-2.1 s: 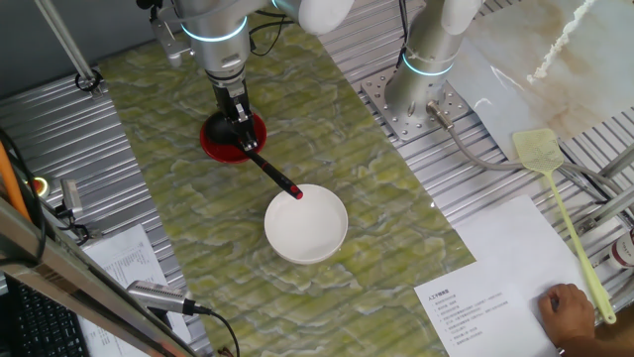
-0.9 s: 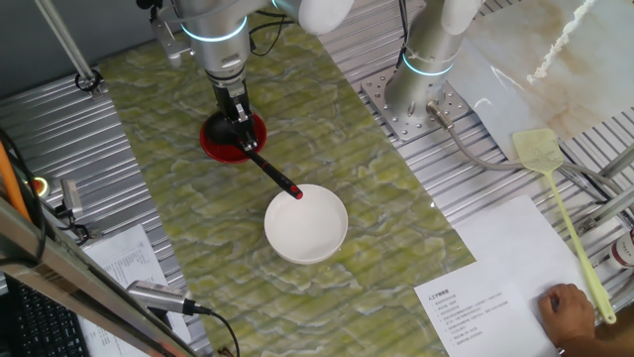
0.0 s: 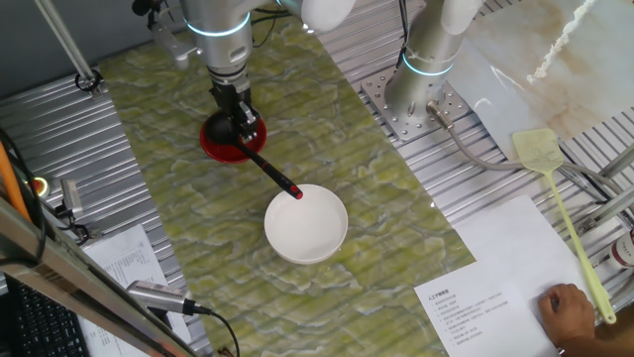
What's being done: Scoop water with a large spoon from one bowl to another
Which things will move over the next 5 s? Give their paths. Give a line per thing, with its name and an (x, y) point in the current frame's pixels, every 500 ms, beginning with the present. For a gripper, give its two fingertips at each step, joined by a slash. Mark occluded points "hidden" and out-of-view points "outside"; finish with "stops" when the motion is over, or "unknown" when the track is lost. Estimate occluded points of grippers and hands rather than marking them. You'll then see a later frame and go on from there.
gripper: (247, 141)/(233, 126) (241, 135)/(239, 134) (240, 134)/(240, 134) (241, 134)/(241, 134) (242, 133)/(242, 133) (242, 134)/(242, 134) (242, 133)/(242, 133) (242, 133)/(242, 133) (243, 135)/(243, 135) stops

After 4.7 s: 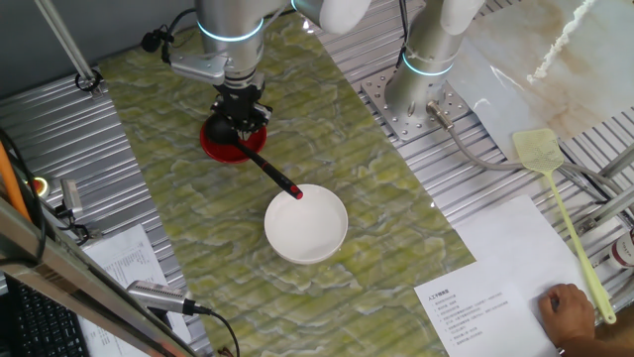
gripper: (244, 137)/(244, 137) (245, 139)/(245, 139) (249, 143)/(249, 143) (250, 146)/(250, 146) (251, 148)/(251, 148) (252, 150)/(252, 150) (251, 155)/(251, 155) (248, 161)/(248, 161) (249, 164)/(249, 164) (254, 163)/(248, 168) (254, 163)/(248, 168)

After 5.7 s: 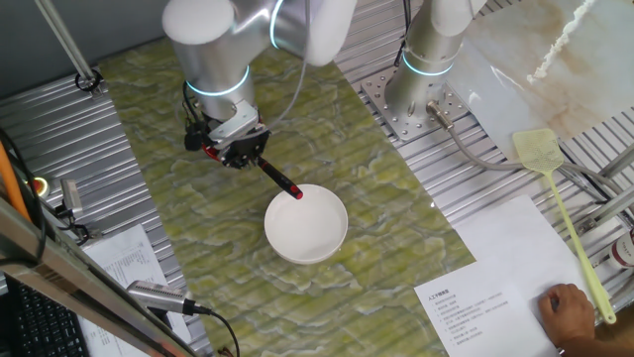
gripper: (251, 166)/(250, 166) (254, 164)/(248, 167) (257, 164)/(250, 168) (268, 166)/(262, 170) (273, 163)/(266, 168) (276, 165)/(263, 173) (278, 167)/(265, 176) stops

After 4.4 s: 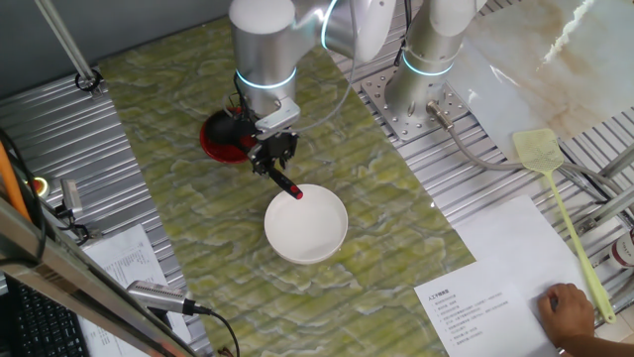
black ladle with red-tipped handle: (249, 152) (249, 152) (249, 152) (250, 152) (250, 150) (250, 148) (251, 147) (254, 139) stops
gripper: (282, 169)/(268, 177) (281, 169)/(267, 178) (280, 169)/(266, 177) (277, 173)/(269, 178) (277, 173)/(270, 177) (277, 169)/(270, 174) (275, 167)/(269, 171) (278, 158)/(271, 162) stops

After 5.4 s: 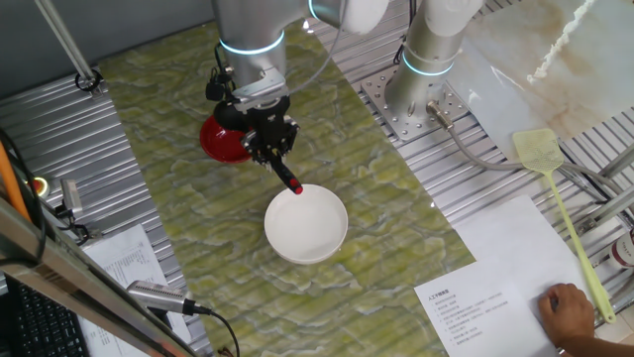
black ladle with red-tipped handle: (256, 142) (257, 146) (258, 147) (261, 148) (263, 150) (266, 152) (263, 153) (257, 156) (270, 167) (280, 176) (285, 179)
gripper: (278, 164)/(271, 168) (279, 168)/(271, 172) (279, 171)/(271, 174) (280, 173)/(271, 175) (279, 177)/(270, 179) (279, 179)/(270, 181) (279, 178)/(270, 181) (280, 179)/(272, 183) (294, 193)/(286, 196) (308, 201)/(299, 204) (308, 205)/(299, 209)

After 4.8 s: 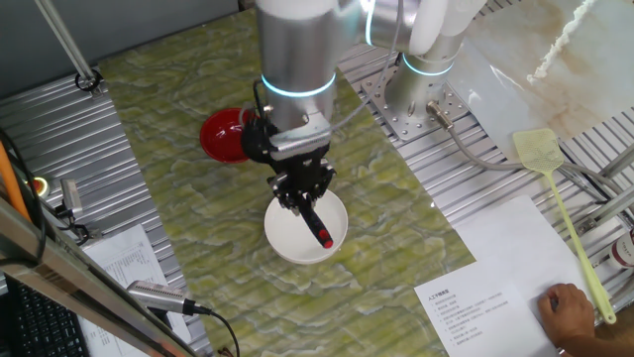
black ladle with red-tipped handle: (285, 180) (283, 178) (282, 181) (290, 188) (303, 202) (315, 217) (319, 222) (320, 222) (316, 224) (320, 230) (324, 236)
gripper: (307, 206)/(298, 210) (309, 202)/(300, 207) (307, 206)/(299, 211) (315, 213)/(307, 217) (328, 230)/(320, 234) (339, 241)/(330, 245) (342, 246)/(333, 249) (342, 247)/(333, 250) (342, 248)/(334, 252) (348, 257)/(340, 262) (356, 265)/(347, 269)

